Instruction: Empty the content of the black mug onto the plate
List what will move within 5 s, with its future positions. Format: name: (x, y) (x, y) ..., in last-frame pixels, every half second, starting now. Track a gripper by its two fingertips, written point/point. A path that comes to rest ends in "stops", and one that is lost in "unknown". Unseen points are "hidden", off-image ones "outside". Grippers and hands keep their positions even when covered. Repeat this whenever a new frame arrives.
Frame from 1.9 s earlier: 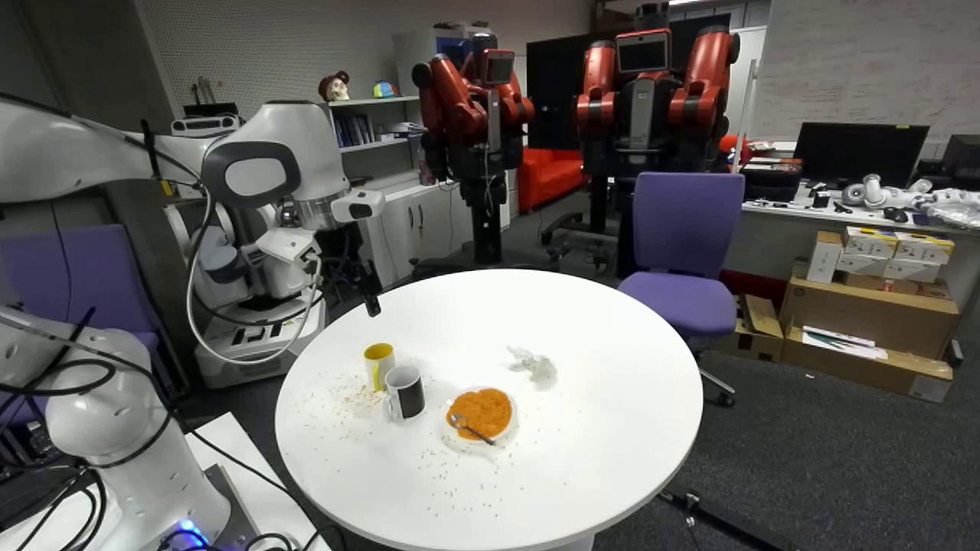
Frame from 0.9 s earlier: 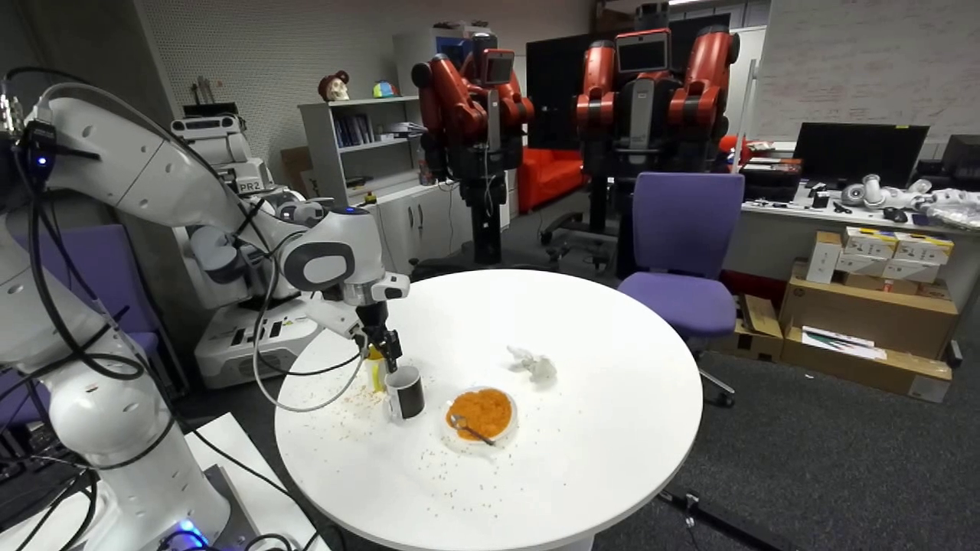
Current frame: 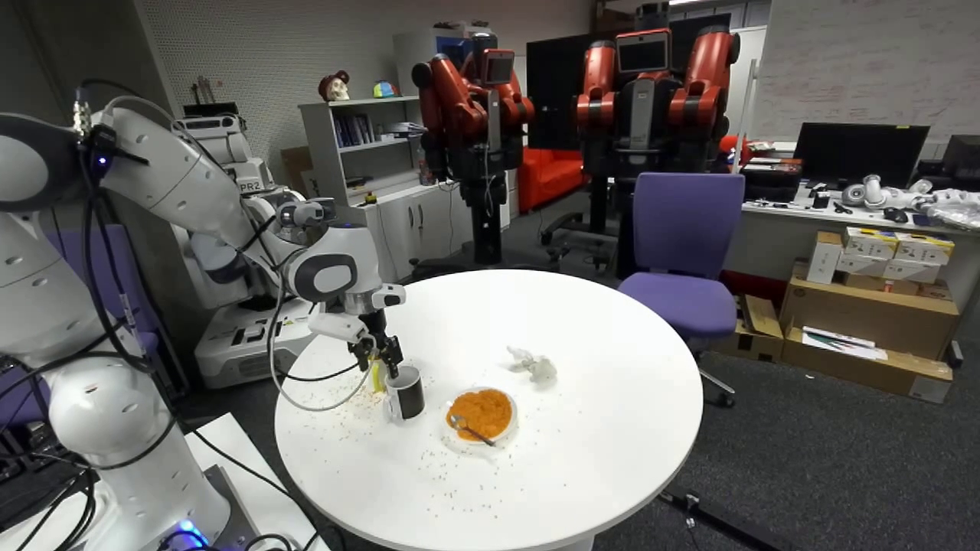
gripper: (395, 378)/(368, 370) (398, 385)/(371, 377) (394, 397)/(366, 388) (401, 402)/(372, 394) (403, 405)/(379, 398) (397, 407)/(389, 405) (395, 408)/(392, 407) (400, 407)/(389, 404) (405, 405)/(387, 400) (400, 405)/(394, 403) (397, 404)/(391, 403)

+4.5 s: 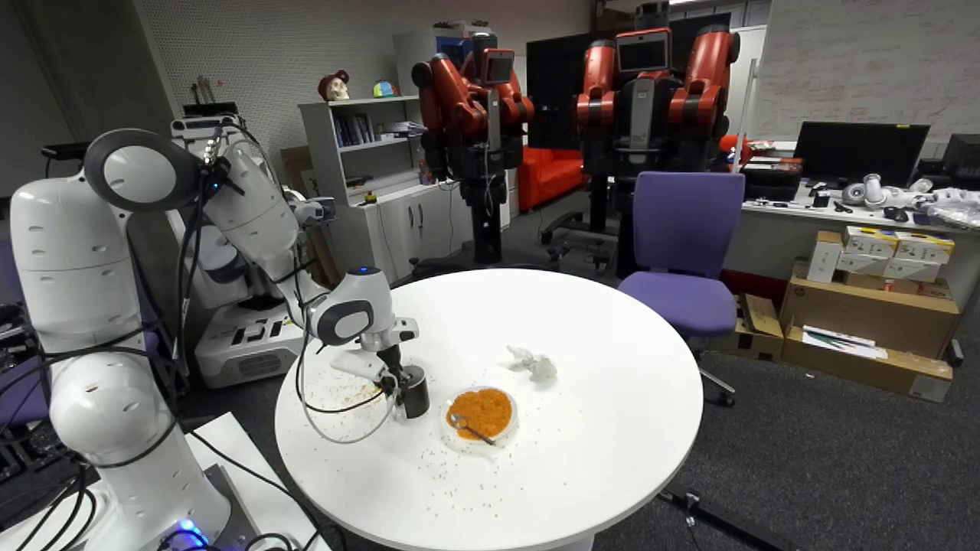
black and white mug: (410, 392) (407, 392) (402, 372) (405, 360) (416, 353) (428, 345) (436, 338) hidden hidden hidden (456, 360)
gripper: (400, 405)/(394, 403) (398, 405)/(392, 403) (388, 383)/(382, 381) (391, 371)/(385, 368) (399, 373)/(393, 369) (411, 365)/(407, 358) (427, 352)/(424, 345) (433, 348)/(430, 341) (430, 348)/(427, 341) (430, 365)/(428, 358) (435, 373)/(433, 365)

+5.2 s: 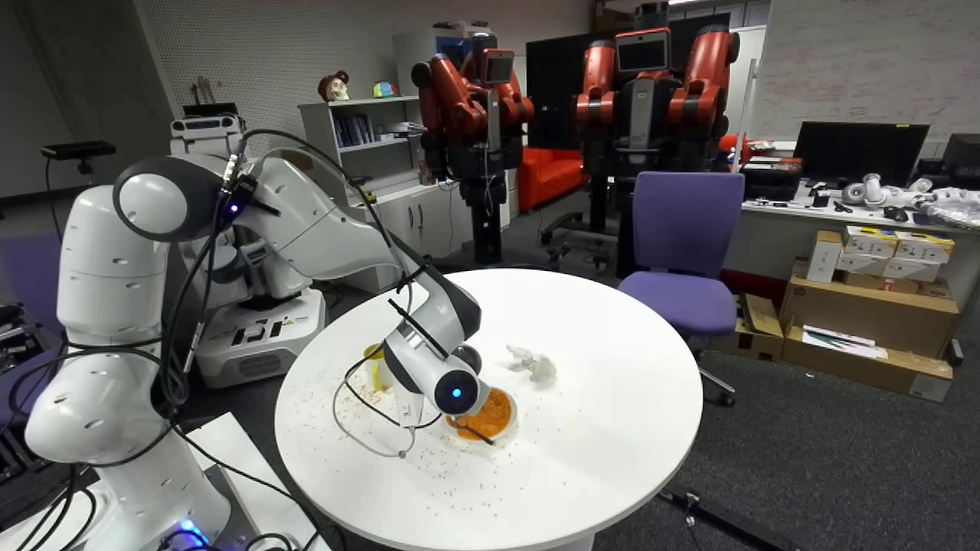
gripper: (437, 373)/(436, 366) (439, 373)/(438, 365) (434, 365)/(433, 358) (434, 366)/(433, 359) (436, 366)/(435, 359) (433, 375)/(433, 367) (428, 380)/(428, 372) (427, 374)/(427, 367) (427, 370)/(427, 363) (429, 361)/(431, 354) (430, 355)/(432, 348)

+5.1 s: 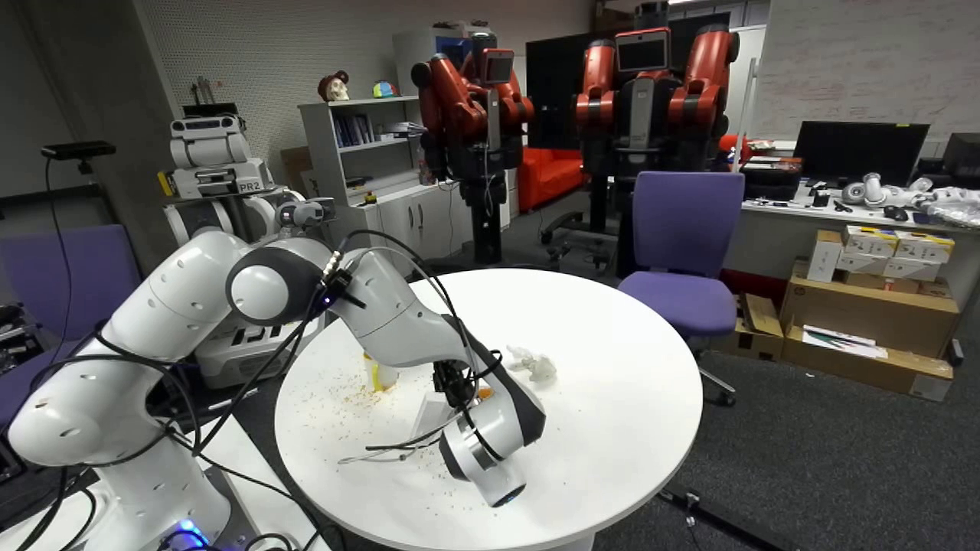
black and white mug: (455, 343) (454, 340) (453, 337) (452, 329) (451, 321) (450, 316) (450, 313) (450, 311) hidden hidden hidden
gripper: (430, 353)/(433, 347) (429, 349)/(431, 344) (428, 347)/(430, 342) (429, 341)/(431, 336) (427, 332)/(429, 327) (426, 330)/(429, 325) (427, 329)/(429, 325) (428, 321)/(430, 316) (424, 312)/(425, 305) (409, 300)/(409, 293) (399, 290)/(399, 282)

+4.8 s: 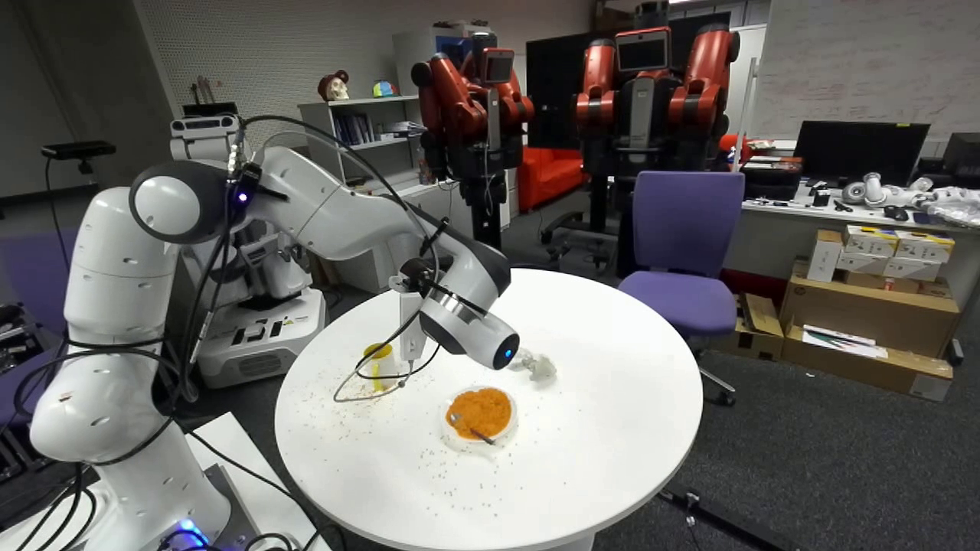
black and white mug: hidden hidden hidden (424, 303) (428, 332) (432, 357) (436, 365) (438, 368) (436, 361) stops
gripper: (403, 293)/(402, 285) (392, 293)/(391, 285) (390, 304)/(386, 298) (407, 316)/(402, 311) (411, 345)/(406, 342) (423, 367)/(417, 364) (426, 380)/(420, 378) (428, 379)/(422, 377) (430, 371)/(424, 370) (435, 367)/(429, 366) (442, 358)/(421, 355)

